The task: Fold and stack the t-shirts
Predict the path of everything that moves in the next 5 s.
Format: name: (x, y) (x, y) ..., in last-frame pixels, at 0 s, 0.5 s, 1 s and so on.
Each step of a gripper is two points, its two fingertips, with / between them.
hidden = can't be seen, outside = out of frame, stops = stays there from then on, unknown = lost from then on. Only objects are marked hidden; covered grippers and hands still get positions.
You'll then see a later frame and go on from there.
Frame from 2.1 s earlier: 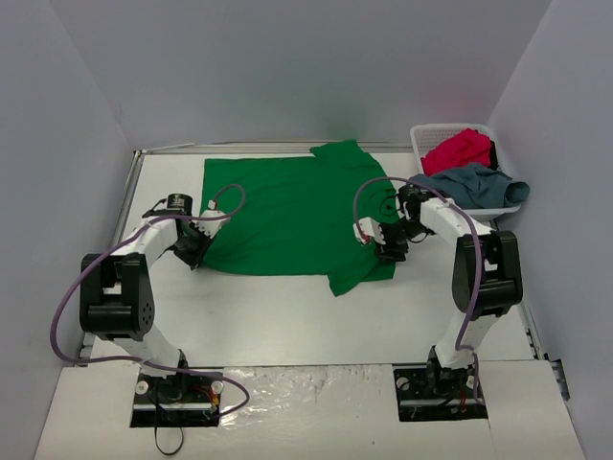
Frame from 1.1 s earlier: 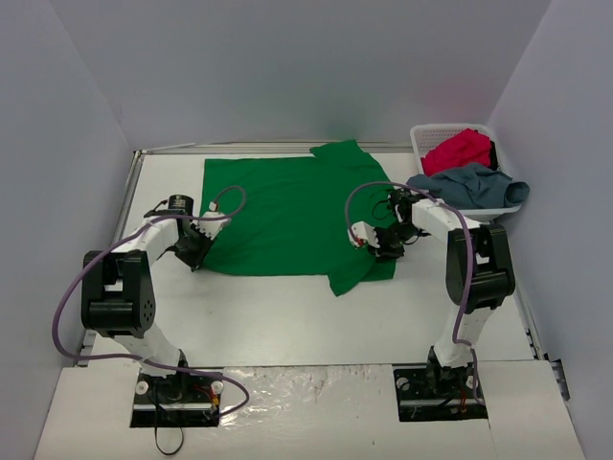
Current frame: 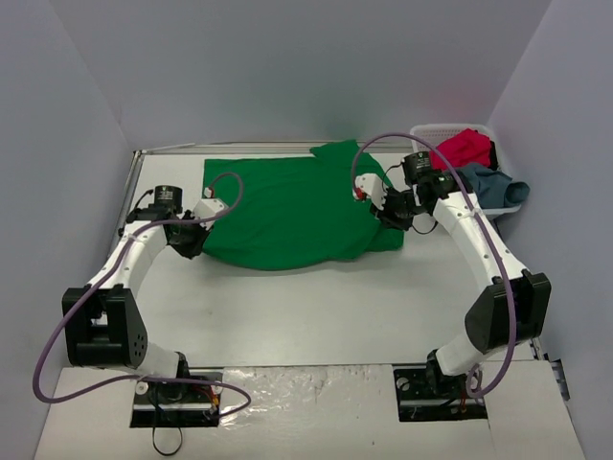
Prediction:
robot's left gripper: (198, 251)/(200, 252) (195, 259)/(196, 261) (193, 239)/(194, 240) (198, 237)/(199, 238) (198, 235)/(201, 237) (191, 227)/(200, 235) (176, 213)/(194, 225) (170, 221)/(190, 232) (171, 223)/(190, 234) stops
robot's right gripper: (383, 227)/(383, 225) (380, 230)/(381, 227) (373, 206)/(374, 203) (368, 193)/(369, 191) (366, 184)/(367, 182) (360, 190)/(366, 180) (352, 196)/(359, 184) (335, 221)/(337, 214) (335, 236)/(339, 224) (335, 230)/(340, 219) (337, 227)/(341, 217)

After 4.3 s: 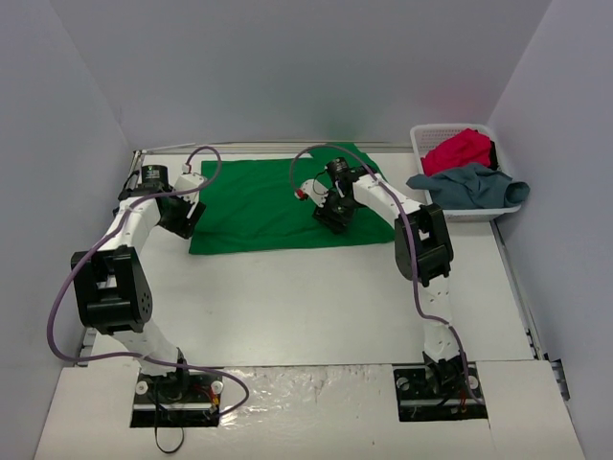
robot's left gripper: (172, 223)/(191, 233) (173, 224)/(193, 234) (175, 226)/(194, 237) (176, 226)/(195, 237) (176, 226)/(195, 237) (175, 232)/(194, 242) (177, 239)/(196, 248) (176, 232)/(195, 241) (177, 235)/(197, 244) stops
robot's right gripper: (335, 233)/(339, 221) (335, 225)/(340, 214) (338, 225)/(340, 219) (340, 223)/(341, 221) (336, 208)/(336, 206) (324, 202)/(324, 200) (313, 193)/(315, 186) (324, 190)/(328, 180) (335, 204)/(336, 202) (334, 211)/(335, 209) (334, 213)/(335, 211)

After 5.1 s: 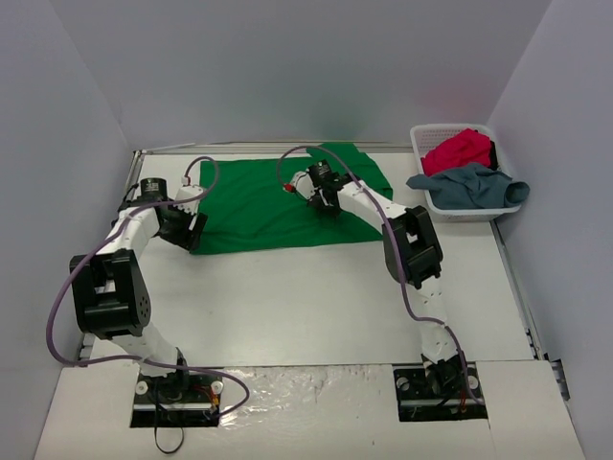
robot's left gripper: (178, 237)/(197, 246) (176, 239)/(196, 248) (169, 230)/(190, 240) (180, 249)/(198, 265) (184, 247)/(199, 265) (190, 246)/(200, 258) (196, 248)/(197, 250) (195, 250)/(196, 252) (195, 251)/(196, 252) (195, 251)/(196, 253) (190, 253)/(191, 254)
robot's right gripper: (334, 211)/(335, 210) (326, 197)/(327, 195) (333, 190)/(334, 188) (369, 189)/(377, 179) (384, 230)/(391, 222) (390, 230)/(397, 222) (390, 236)/(398, 228) (391, 248)/(400, 241) (387, 236)/(397, 228) (395, 234)/(397, 233) (402, 252)/(403, 251)

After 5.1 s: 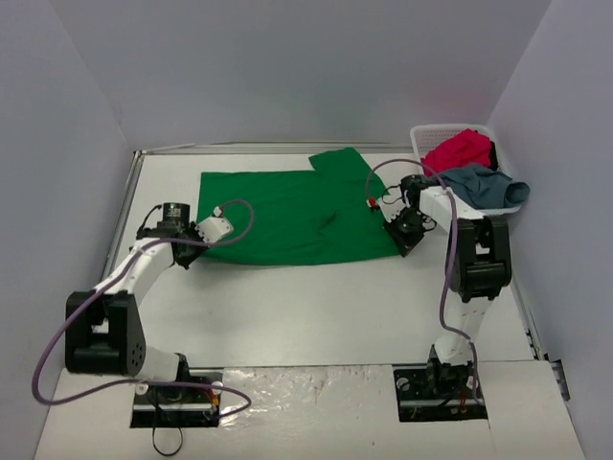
green t-shirt: (300, 214) (301, 233) (304, 246) (304, 255) stops
robot's left gripper: (189, 256)/(190, 257) (182, 291)/(183, 293) (182, 294)/(183, 295) (179, 280)/(186, 297) (186, 213)/(201, 227) (190, 192)/(202, 196) (201, 199)/(208, 200) (205, 207)/(209, 207) stops
robot's right gripper: (403, 255)/(405, 253) (413, 265)/(414, 264) (417, 278)/(419, 276) (415, 287)/(426, 271) (391, 219)/(401, 205) (372, 224)/(380, 214) (373, 226)/(381, 216) (375, 226)/(384, 218) (376, 224)/(385, 215) (364, 175)/(379, 164) (355, 176)/(370, 170)

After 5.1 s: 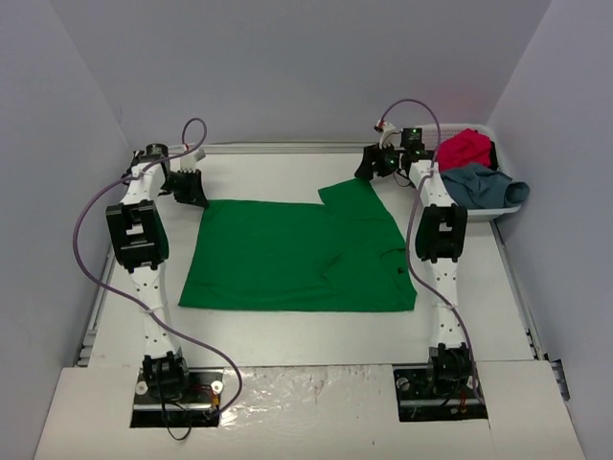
green t-shirt: (303, 253) (303, 253) (303, 253) (302, 252) (302, 251) (302, 250) (300, 252) (298, 256) (298, 261) (298, 267) (298, 270)
robot's left gripper: (208, 206)/(209, 206) (208, 207)/(209, 208) (208, 207)/(209, 208) (208, 207)/(209, 207) (209, 200)/(210, 200) (211, 204)/(212, 205) (209, 203)/(210, 203) (206, 210)/(207, 210) (199, 216)/(199, 216) (199, 227)/(200, 227) (198, 232)/(199, 232)
robot's right gripper: (356, 176)/(370, 170) (364, 178)/(374, 175) (361, 181)/(367, 180) (362, 184)/(363, 183) (365, 183)/(366, 182) (371, 171)/(372, 170) (376, 188)/(377, 188) (380, 201)/(381, 201) (384, 206)/(386, 205) (386, 227)/(387, 226) (387, 238)/(388, 238)

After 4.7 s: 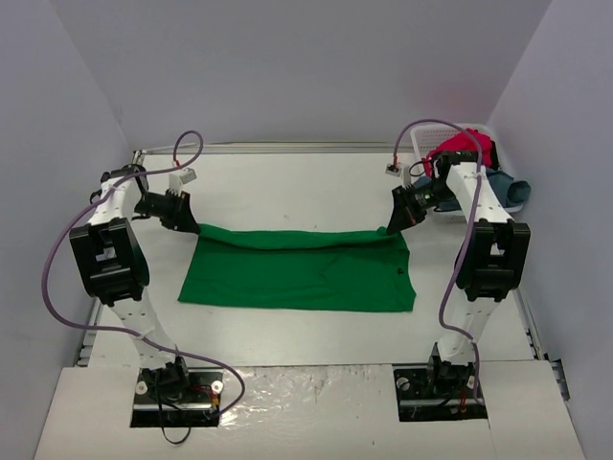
robot's left gripper: (199, 231)/(200, 231) (196, 233)/(197, 233) (198, 244)/(198, 245) (194, 251)/(198, 255) (185, 233)/(190, 237) (160, 234)/(168, 239) (163, 239)/(171, 244) (166, 243)/(174, 248) (170, 249)/(178, 254) (173, 253)/(181, 258) (173, 254)/(181, 259)
robot's right gripper: (386, 233)/(387, 232) (387, 243)/(388, 242) (387, 251)/(388, 251) (385, 259)/(390, 256) (370, 255)/(374, 251) (353, 249)/(356, 245) (351, 253)/(352, 252) (348, 252)/(348, 251) (343, 285)/(343, 284) (343, 296)/(344, 294) (321, 257)/(321, 255)

